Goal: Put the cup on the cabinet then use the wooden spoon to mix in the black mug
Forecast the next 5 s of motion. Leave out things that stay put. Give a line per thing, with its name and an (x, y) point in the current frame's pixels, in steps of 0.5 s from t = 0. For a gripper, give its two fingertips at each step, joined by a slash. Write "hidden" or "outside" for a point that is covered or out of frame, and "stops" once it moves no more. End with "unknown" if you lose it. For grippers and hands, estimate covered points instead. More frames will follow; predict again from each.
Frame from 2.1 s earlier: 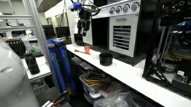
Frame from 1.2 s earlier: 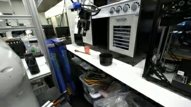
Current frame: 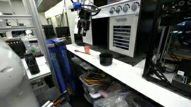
gripper: (85, 36)/(80, 34) (85, 36)/(80, 34) (88, 34)/(81, 32) (92, 35)/(83, 35) (90, 37)/(82, 38) (90, 38)/(82, 38) (91, 38)/(83, 39) (90, 41)/(83, 42) (88, 43)/(81, 44) (88, 44)/(81, 46) (87, 45)/(81, 47)

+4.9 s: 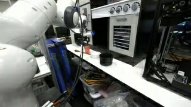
red plastic cup: (87, 50) (87, 50) (87, 50) (87, 50) (87, 50) (86, 50) (88, 50) (91, 49) (94, 47) (94, 42) (96, 37)
gripper: (87, 45)/(81, 46) (88, 46)/(82, 47) (87, 47)/(82, 48) (87, 48)/(81, 49) (86, 49)/(82, 50) (84, 50)/(83, 50) (85, 49)/(85, 49) (89, 48)/(89, 48) (91, 47)/(91, 47) (91, 41)/(91, 41) (94, 37)/(93, 37)

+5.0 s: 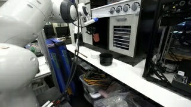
red plastic cup: (96, 37) (100, 37) (100, 39) (99, 41) (99, 42) (100, 43) (101, 43) stops
gripper: (94, 37)/(93, 37) (98, 37)/(97, 37) (98, 39)/(98, 39) (96, 41)/(96, 41) (97, 41)/(96, 42) (98, 42)/(98, 42) stops

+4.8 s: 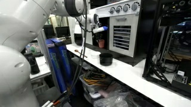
gripper: (99, 43)/(99, 43) (99, 43)/(99, 43) (100, 43)/(98, 43) (101, 41)/(96, 43) (100, 40)/(94, 42) (97, 38)/(91, 40) (92, 38)/(86, 40) (88, 39)/(81, 41) (85, 44)/(79, 46) (83, 46)/(77, 48) (82, 48)/(76, 49)

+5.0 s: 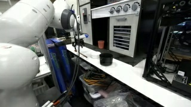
gripper: (82, 48)/(76, 49) (82, 50)/(76, 51) (82, 51)/(76, 53) (83, 52)/(77, 54) (84, 52)/(78, 54) (84, 52)/(78, 54) (85, 52)/(79, 54) (85, 52)/(79, 54) (84, 53)/(79, 54) (83, 54)/(81, 55) (82, 54)/(81, 54)

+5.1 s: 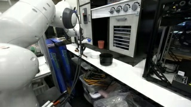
wooden spoon: (81, 53) (81, 47) (81, 41) (81, 35) (80, 35) (79, 35) (80, 33) (82, 29) (85, 26) (85, 24) (85, 24)
gripper: (82, 54)/(82, 54) (83, 47)/(82, 47) (81, 42)/(80, 42) (82, 35)/(81, 35) (87, 30)/(85, 30) (84, 32)/(82, 32) (77, 33)/(75, 33) (77, 28)/(75, 28) (85, 25)/(83, 25) (87, 25)/(85, 25) (87, 25)/(85, 25)

